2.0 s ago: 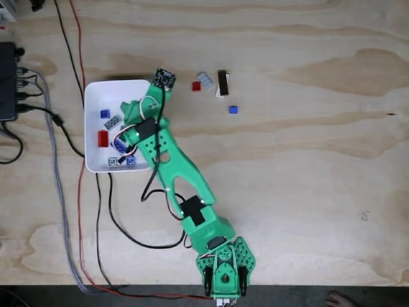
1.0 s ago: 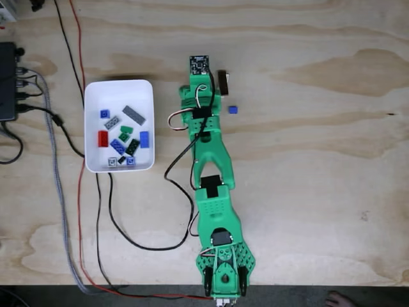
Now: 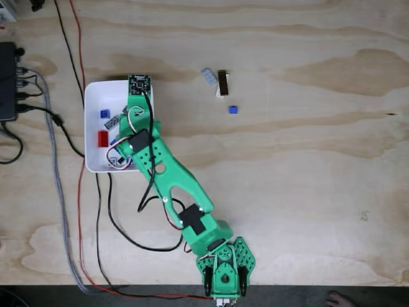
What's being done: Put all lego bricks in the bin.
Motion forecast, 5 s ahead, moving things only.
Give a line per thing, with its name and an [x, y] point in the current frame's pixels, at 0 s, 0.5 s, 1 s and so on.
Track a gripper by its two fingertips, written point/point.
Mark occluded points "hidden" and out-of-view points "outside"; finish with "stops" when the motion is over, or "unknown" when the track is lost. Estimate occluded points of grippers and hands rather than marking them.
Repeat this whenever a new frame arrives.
long white brick: [222, 86] [222, 86] [222, 86] hidden hidden [197, 83] [135, 119] [107, 142] stops
small blue brick: [233, 110] [233, 110] hidden hidden hidden hidden [209, 118] hidden hidden hidden hidden
light grey brick: [209, 77] [209, 77] [209, 77] [210, 76] [212, 74] [212, 68] stops
gripper: [140, 120]/[131, 119] [182, 103]/[163, 97] [228, 119]/[212, 115] [236, 96]/[219, 92] [229, 87]/[222, 85] [204, 80]/[201, 79] [143, 114]/[139, 114] [144, 111]/[127, 103] [215, 109]/[207, 97] [213, 121]/[206, 111] [213, 123]/[212, 121]

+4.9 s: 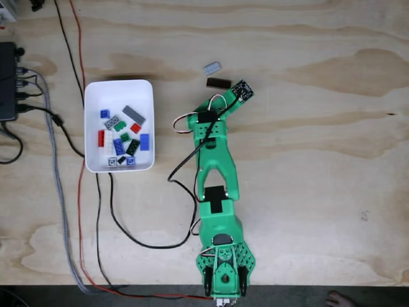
long brown brick: [219, 84] [219, 84] [219, 84] hidden hidden hidden hidden hidden [130, 123] stops
gripper: [213, 121]/[212, 120] [156, 108]/[154, 106] [138, 118]/[126, 104] [232, 96]/[233, 82] [225, 95]/[225, 84] [222, 92]/[223, 84] [213, 102]/[213, 98] [131, 113]/[128, 110] [180, 94]/[167, 84] [220, 106]/[204, 105] [226, 88]/[210, 87]

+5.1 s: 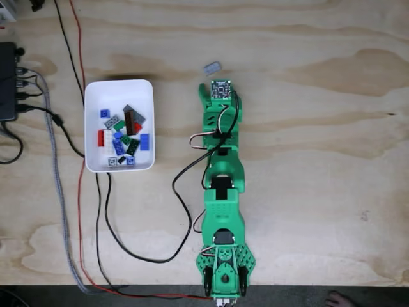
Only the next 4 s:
light grey brick: [212, 68] [215, 67] [186, 81] [158, 96] [134, 113] [113, 131] [109, 134] stops
gripper: [226, 83]/[210, 82] [228, 65]/[213, 65] [222, 66]/[212, 66] [175, 67]/[164, 65] [136, 127]/[125, 123] [192, 99]/[182, 89] [228, 189]/[227, 189] stops

